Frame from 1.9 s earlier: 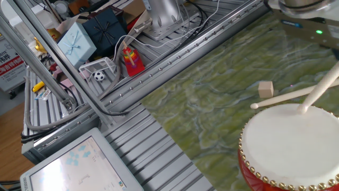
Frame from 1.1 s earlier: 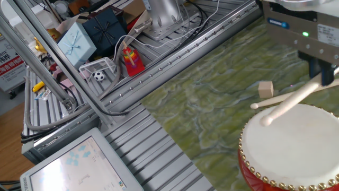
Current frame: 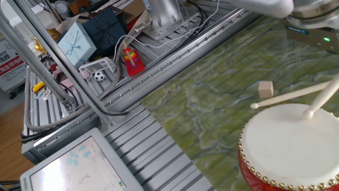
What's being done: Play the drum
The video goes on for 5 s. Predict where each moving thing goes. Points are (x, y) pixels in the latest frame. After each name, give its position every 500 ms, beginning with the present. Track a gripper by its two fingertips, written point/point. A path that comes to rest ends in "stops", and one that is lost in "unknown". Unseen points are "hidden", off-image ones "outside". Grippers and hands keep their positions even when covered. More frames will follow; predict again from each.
wooden drumstick: (335, 85) (326, 79) (328, 73) (337, 94) (335, 90) (326, 88) (333, 80) (334, 84) (335, 90) (332, 92) (313, 77)
black two-finger gripper: outside (331, 69)/(338, 76) (331, 63)/(338, 70) outside outside (329, 78)/(338, 85) outside outside outside outside (316, 70)/(328, 75)

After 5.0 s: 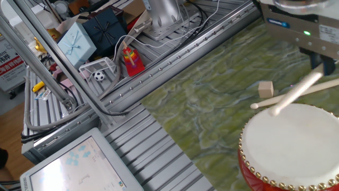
wooden drumstick: (313, 77) (304, 80) (332, 77) (327, 63) (327, 66) (331, 78) (333, 75) (316, 64) (314, 66) (316, 66) (324, 60)
black two-finger gripper: (316, 70)/(328, 75) (307, 73)/(319, 79) outside (329, 48)/(338, 54) (331, 57)/(338, 63) (333, 71)/(338, 77) outside (319, 56)/(331, 62) (316, 58)/(329, 65) (319, 58)/(332, 64) (329, 51)/(338, 57)

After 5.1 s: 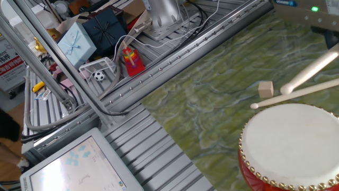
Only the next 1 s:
wooden drumstick: (326, 58) (324, 47) (315, 45)
black two-finger gripper: (331, 49)/(338, 56) (328, 39)/(337, 44) (315, 41)/(328, 46)

